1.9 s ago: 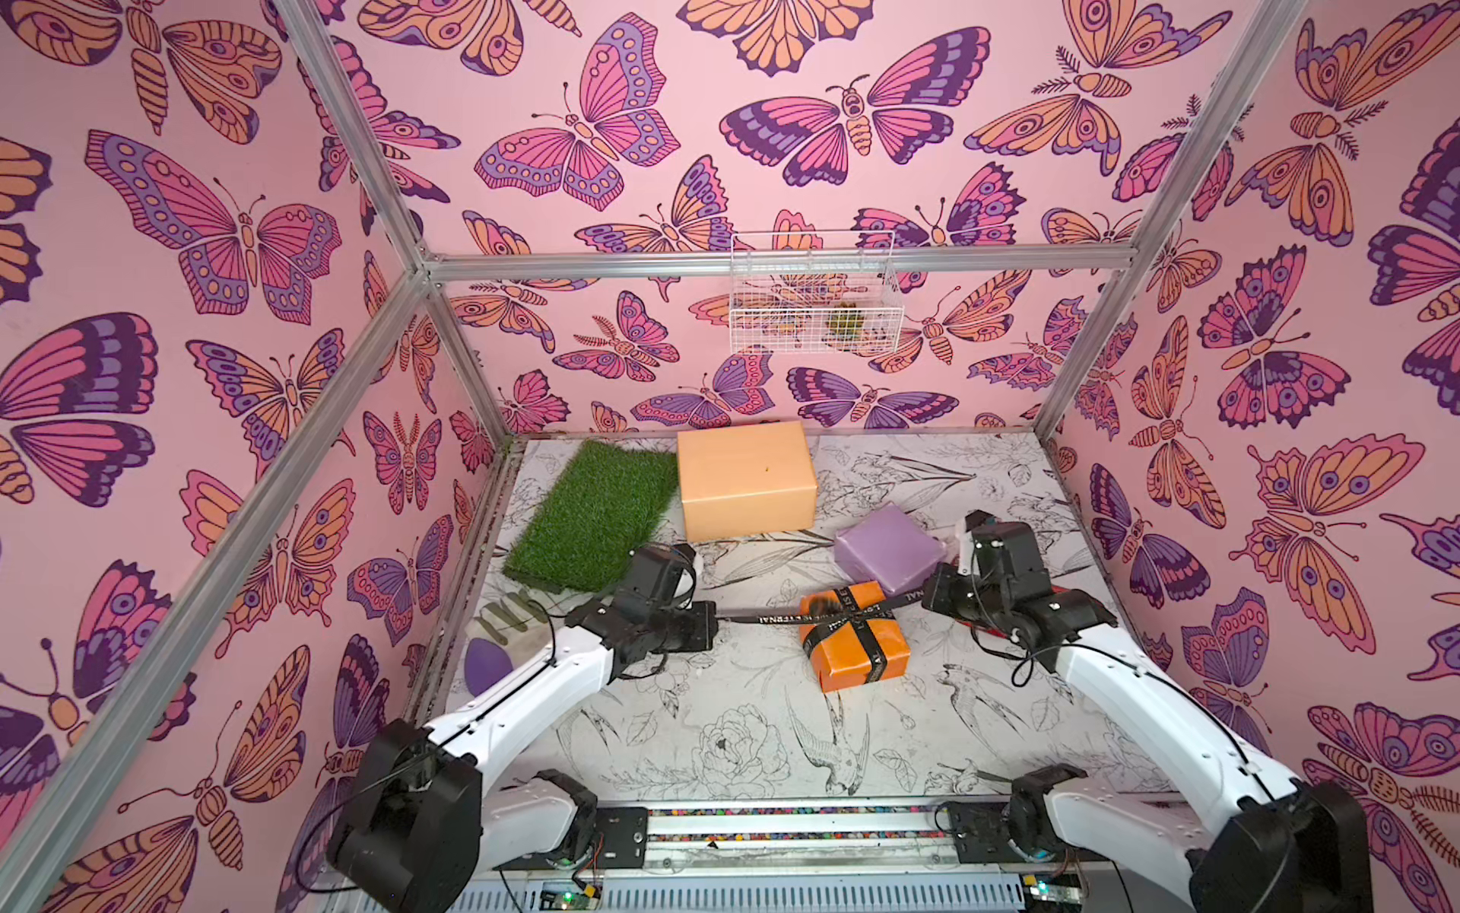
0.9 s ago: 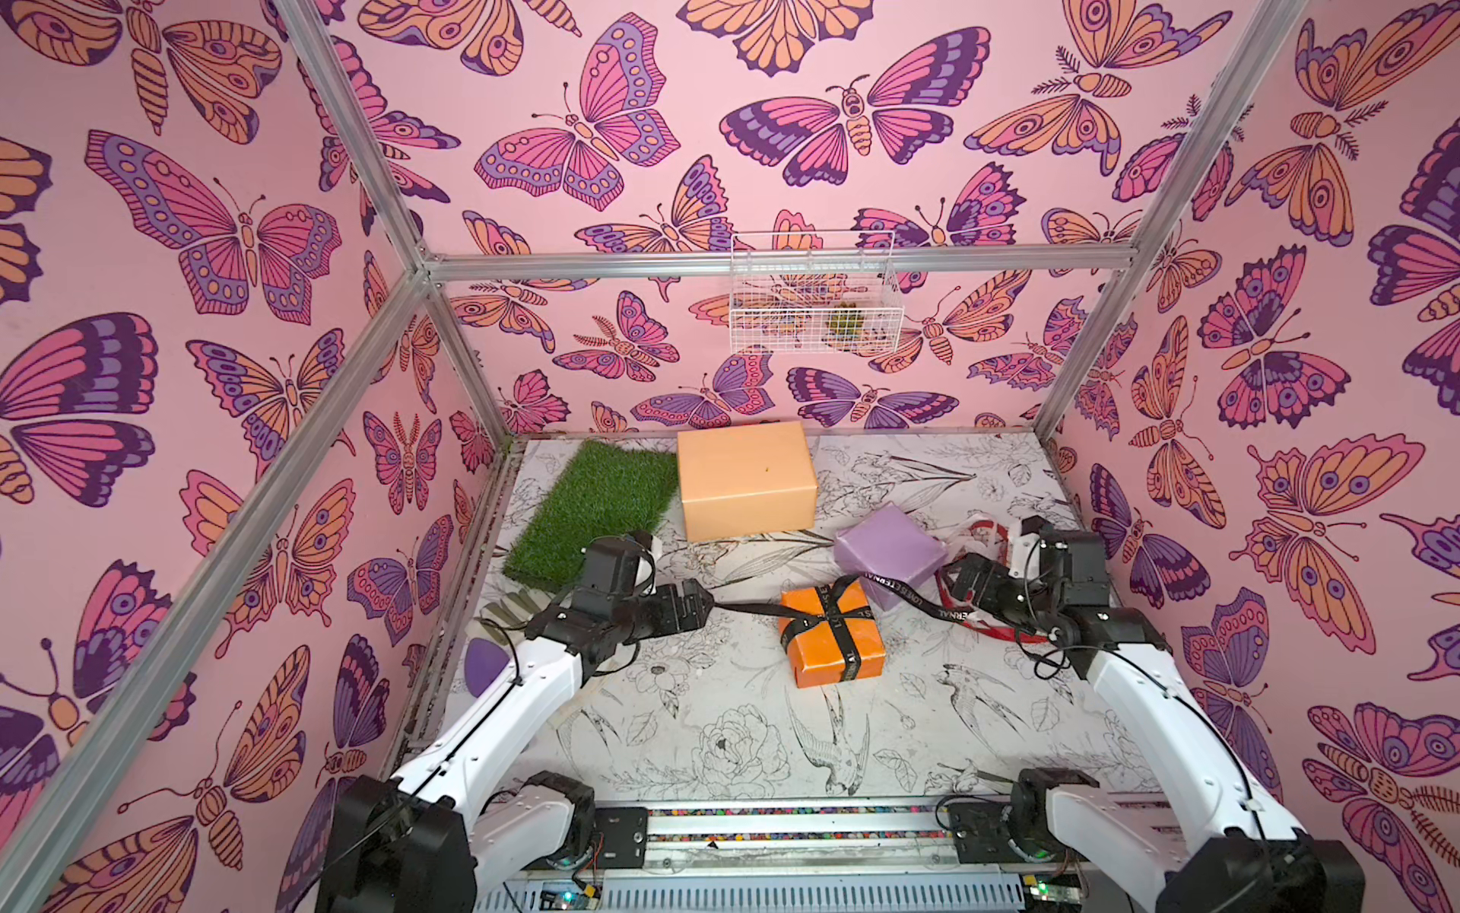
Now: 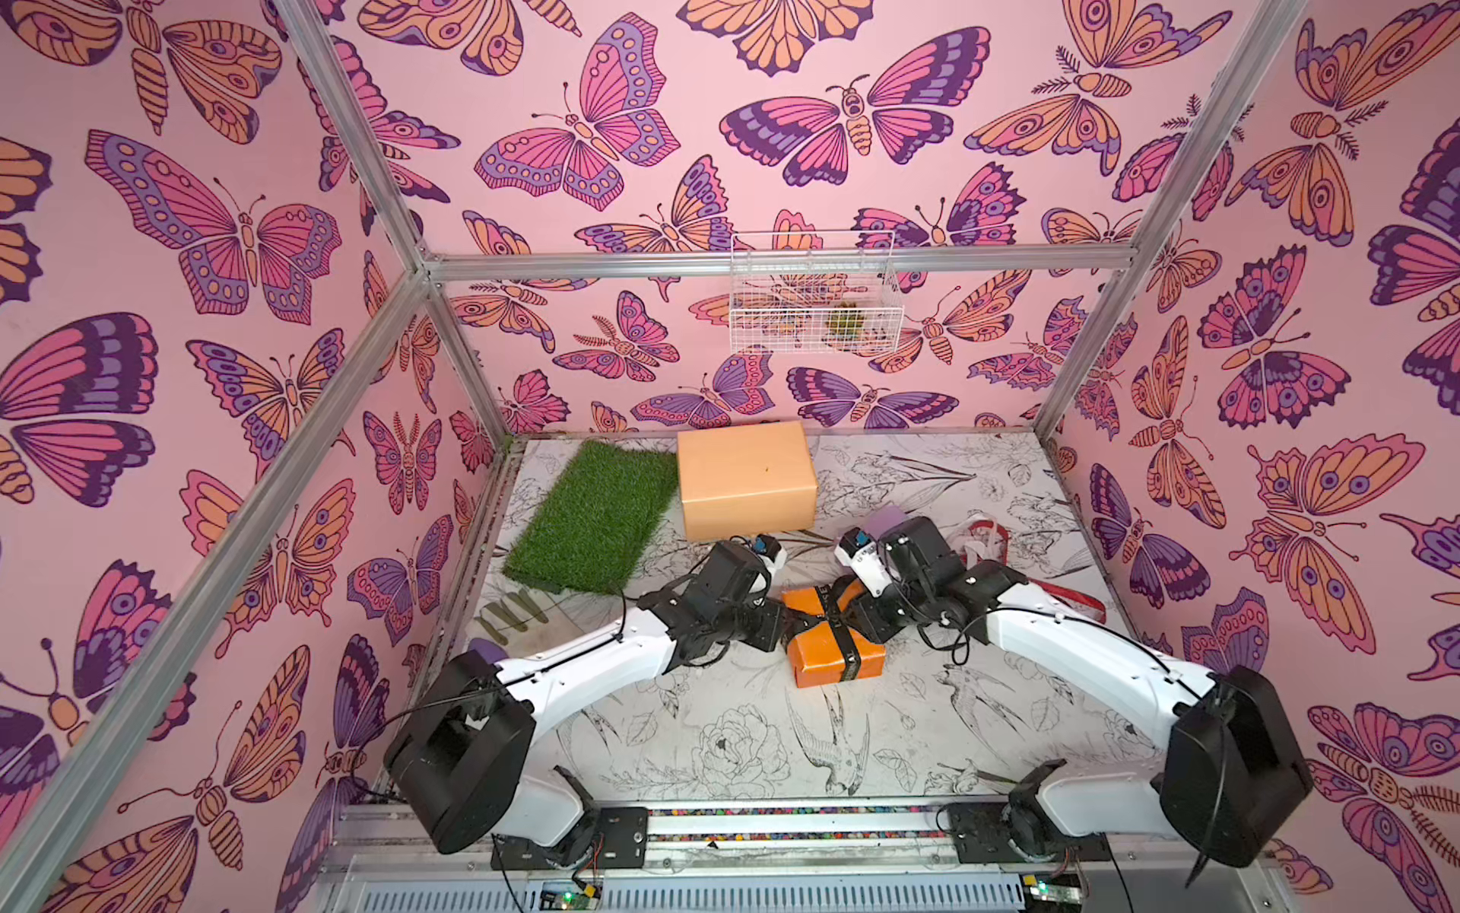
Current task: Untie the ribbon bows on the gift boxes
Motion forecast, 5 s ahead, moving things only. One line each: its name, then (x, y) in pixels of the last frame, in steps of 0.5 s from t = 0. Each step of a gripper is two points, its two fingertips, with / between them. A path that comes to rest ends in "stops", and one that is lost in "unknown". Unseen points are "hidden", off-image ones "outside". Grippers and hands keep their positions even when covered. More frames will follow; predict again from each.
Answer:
robot's left gripper: (775, 614)/(791, 619) (786, 617)/(811, 628) (795, 612)/(796, 612) (757, 617)/(758, 618) (765, 608)/(766, 609) (760, 607)/(772, 610) (767, 610)/(768, 610) (740, 616)/(788, 626) (793, 618)/(794, 618) (778, 597)/(799, 606) (745, 575)/(770, 580)
robot's right gripper: (842, 618)/(859, 606) (848, 618)/(850, 616) (853, 618)/(854, 618) (910, 647)/(911, 647) (848, 609)/(863, 605) (808, 618)/(824, 603) (816, 613)/(816, 613) (825, 616)/(825, 616) (818, 619)/(819, 618) (813, 622)/(814, 621) (823, 634)/(824, 634)

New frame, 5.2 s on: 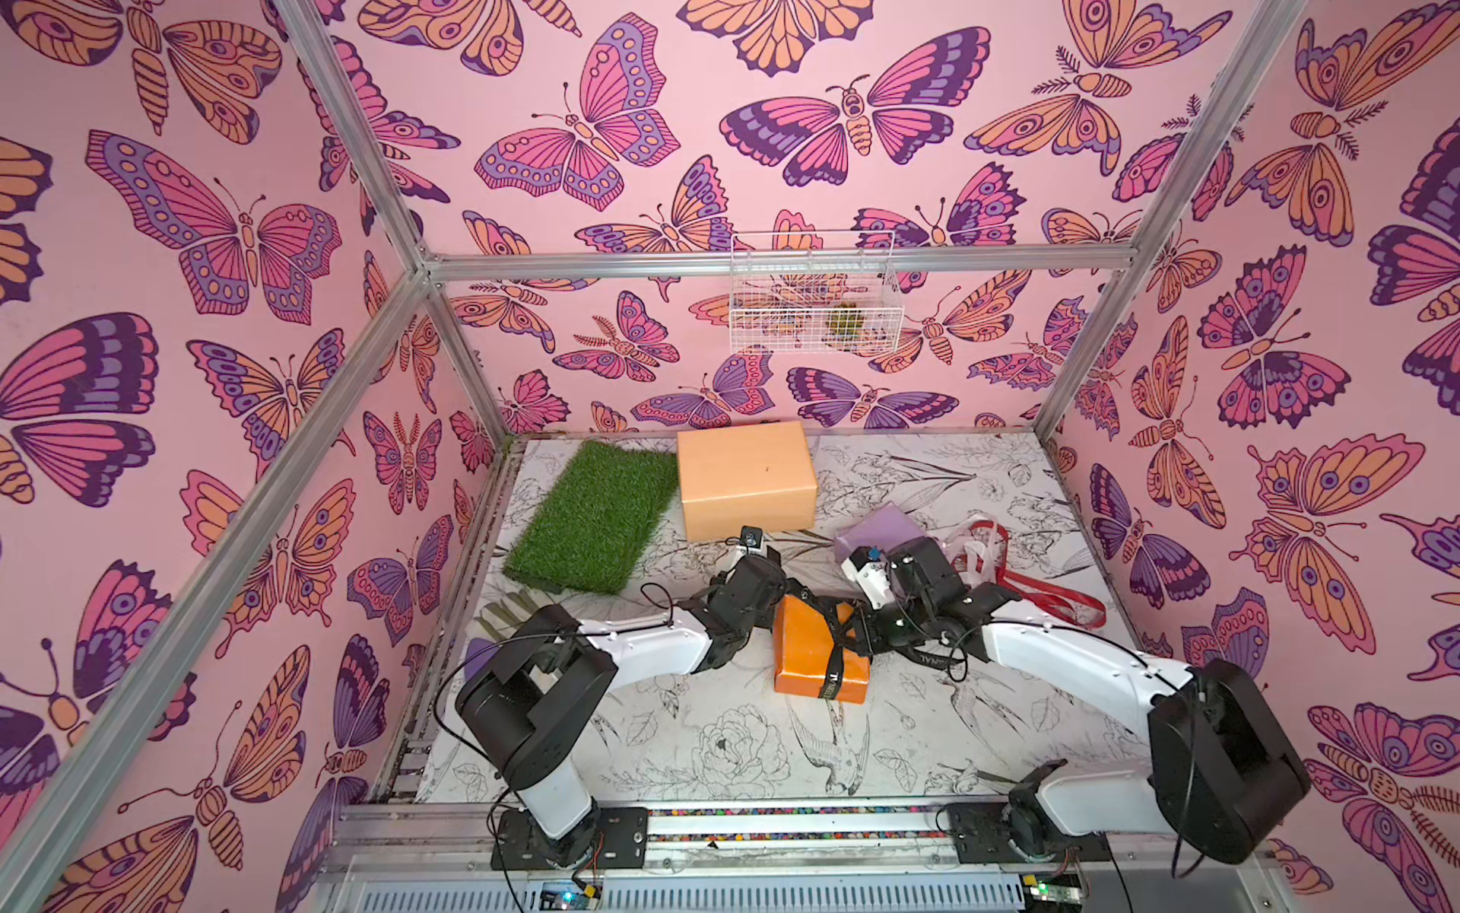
black ribbon: (846, 635) (853, 633) (858, 635) (863, 638) (868, 641) (869, 639) (869, 639) (869, 639) (869, 639) (871, 639) (884, 645)
robot's left gripper: (738, 579)/(763, 584) (761, 587)/(792, 594) (815, 618)/(816, 619) (827, 621)/(828, 621) (826, 617)/(827, 617) (826, 618)/(831, 619) (790, 578)/(809, 582) (795, 586)/(815, 591) (811, 597)/(831, 602) (817, 619)/(836, 624) (820, 616)/(838, 620)
robot's right gripper: (836, 636)/(837, 636) (835, 621)/(835, 621) (837, 626)/(840, 626) (863, 633)/(864, 633) (940, 676)/(940, 676) (911, 628)/(951, 643) (853, 608)/(881, 607) (849, 614)/(873, 611) (866, 612)/(867, 612) (863, 618)/(868, 618) (936, 623)/(936, 623)

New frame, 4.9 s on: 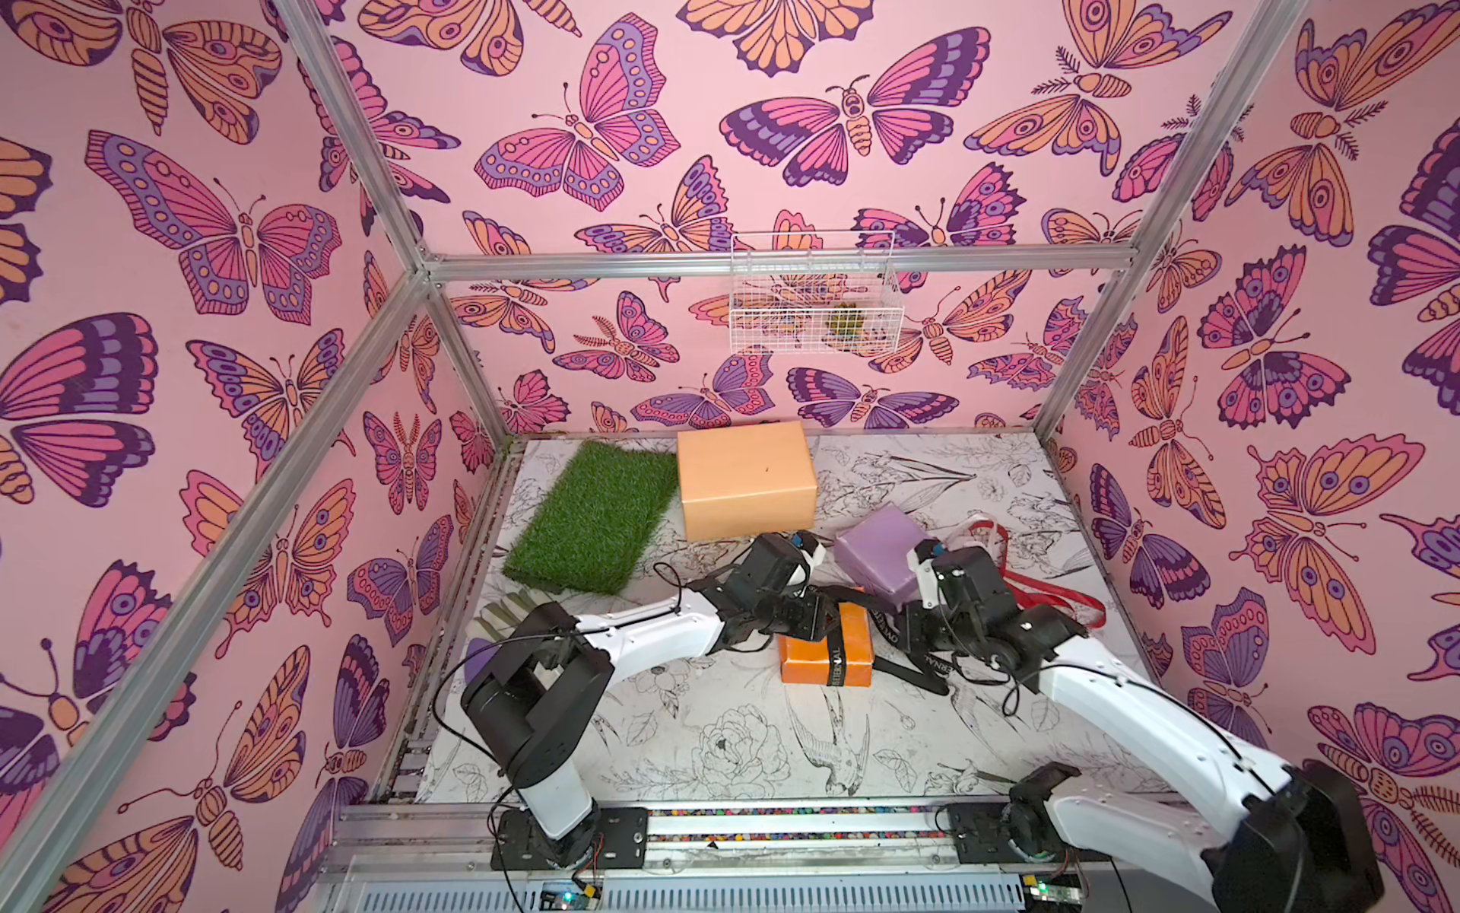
black ribbon: (878, 644) (899, 651) (897, 653) (897, 653) (897, 653) (893, 654) (889, 654) (887, 652) (886, 649) (871, 624) (860, 584)
robot's left gripper: (820, 616)/(838, 620) (815, 613)/(836, 616) (774, 610)/(796, 611) (778, 634)/(797, 635) (778, 638)/(796, 639) (788, 609)/(789, 609) (811, 621)/(812, 621) (807, 625)/(808, 625) (832, 622)/(833, 622) stops
robot's right gripper: (895, 620)/(896, 620) (950, 624)/(1002, 649) (878, 615)/(904, 622) (834, 619)/(857, 617) (821, 626)/(839, 623) (823, 612)/(823, 612) (809, 616)/(809, 617) (817, 607)/(818, 607) (818, 601)/(818, 601) (840, 540)/(840, 540) (871, 461)/(872, 461)

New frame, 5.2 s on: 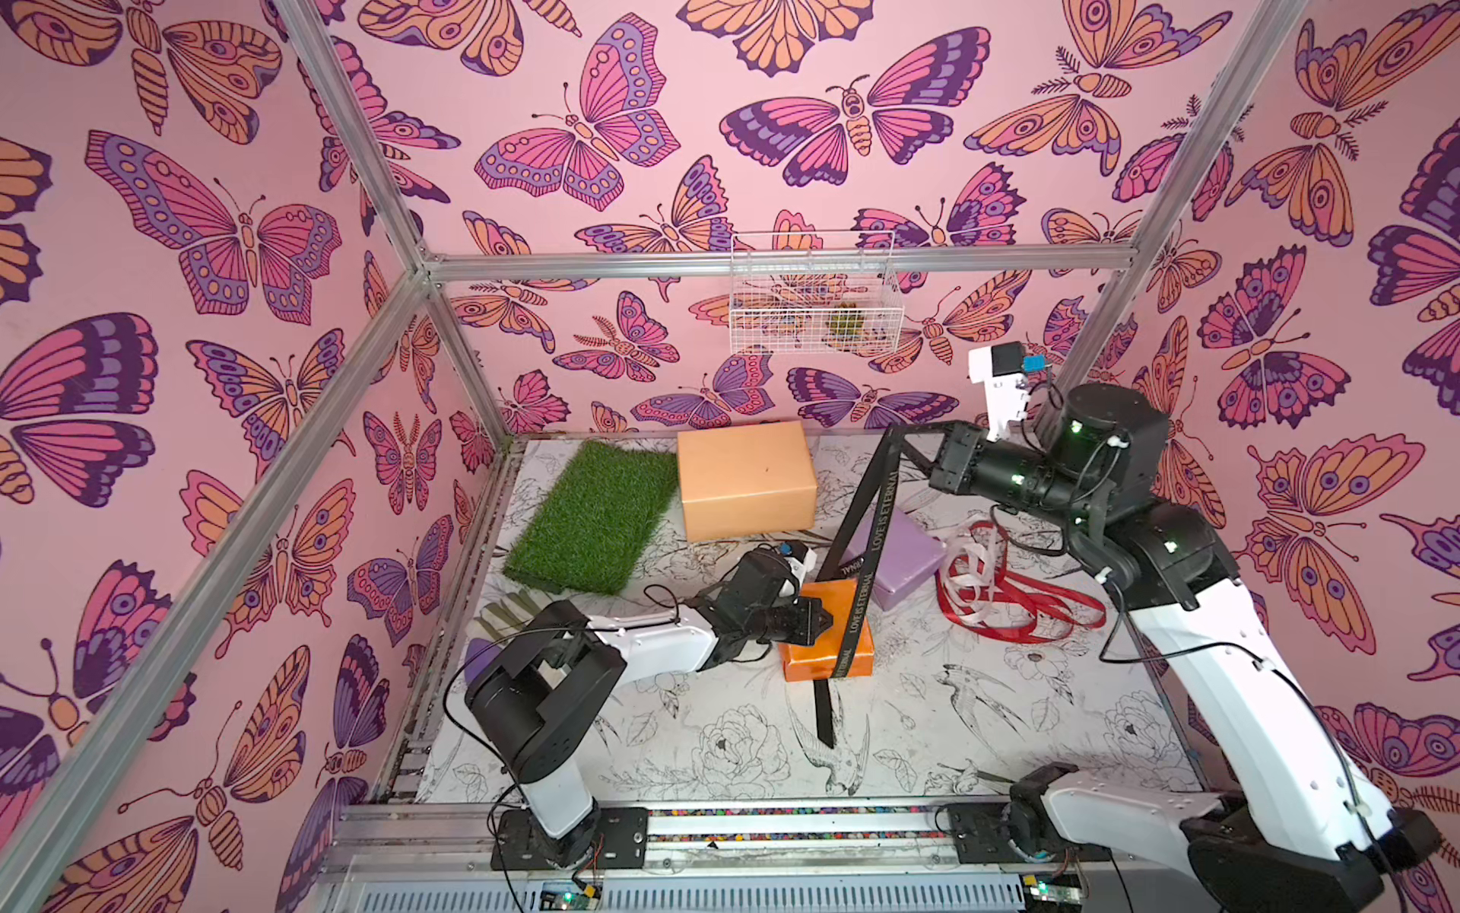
orange gift box: (826, 630) (825, 629) (824, 628) (824, 628) (805, 624) (787, 621) (775, 619) (770, 619) (752, 614) (713, 601) (699, 598)
black ribbon: (858, 561) (884, 582) (911, 603) (938, 623) (923, 628) (908, 634) (895, 637) (890, 637) stops
robot's left gripper: (830, 622)/(831, 622) (828, 620)/(829, 620) (828, 621)/(829, 621) (826, 620)/(827, 620) (808, 619)/(809, 619) (763, 605)/(764, 606) (733, 605)/(735, 605) (843, 594)/(847, 595) (887, 630)/(891, 631) (812, 608)/(817, 608) (745, 588)/(796, 599)
robot's right gripper: (893, 429)/(894, 429) (1003, 363)/(1003, 363) (1087, 363)/(1088, 363) (1038, 524)/(1038, 524) (980, 557)/(1035, 584) (891, 614)/(939, 622) (931, 595)/(992, 594) (959, 580)/(1020, 587) (953, 554)/(1013, 558) stops

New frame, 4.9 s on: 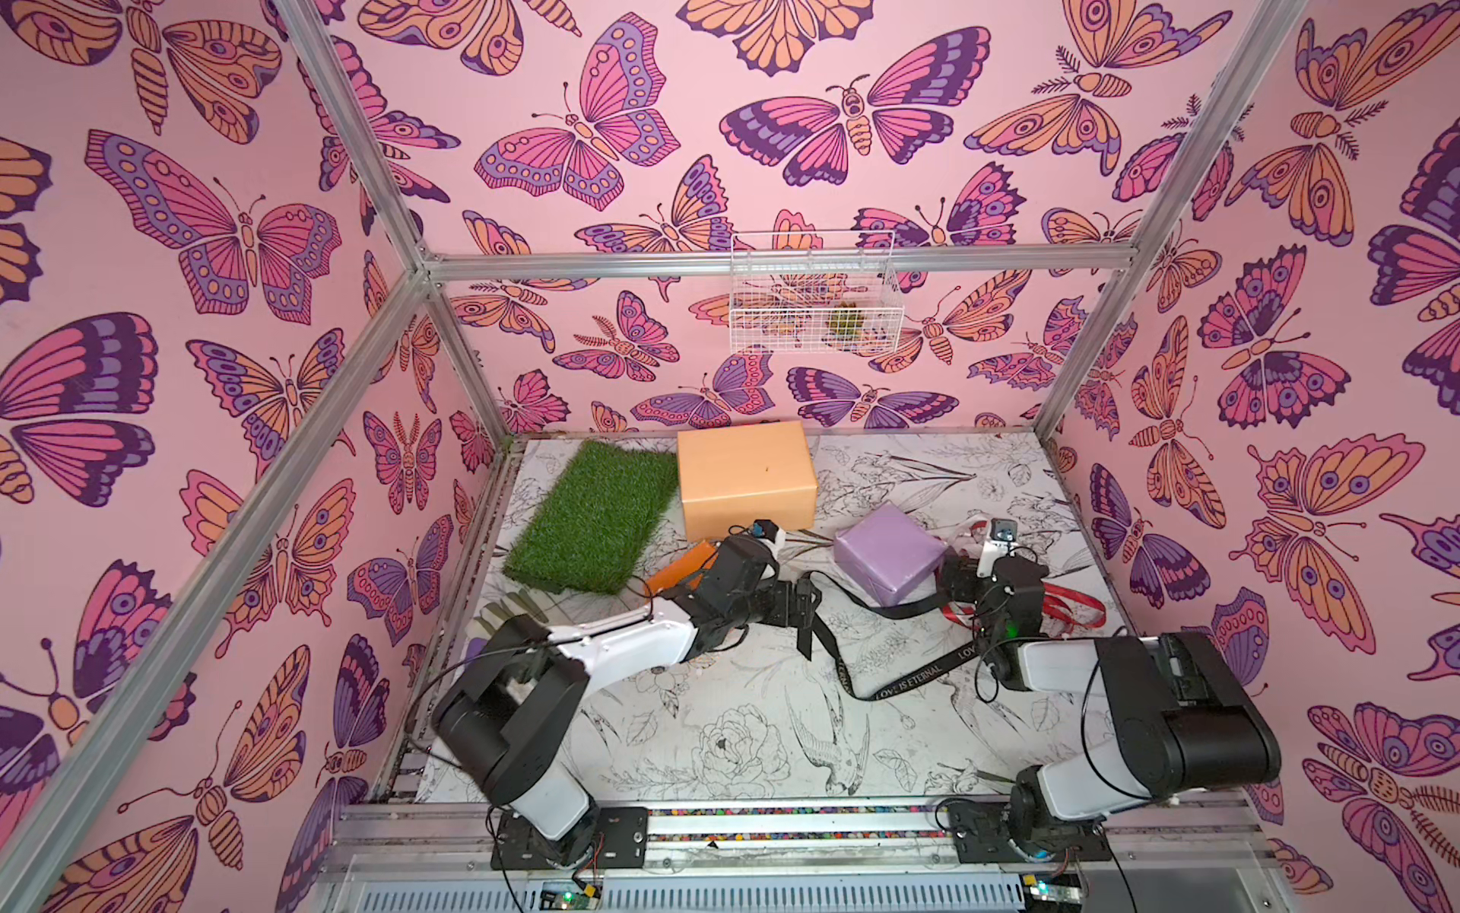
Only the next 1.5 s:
robot's left gripper: (772, 590)/(819, 596) (603, 580)/(662, 571) (546, 565)/(605, 551) (575, 580)/(631, 580)

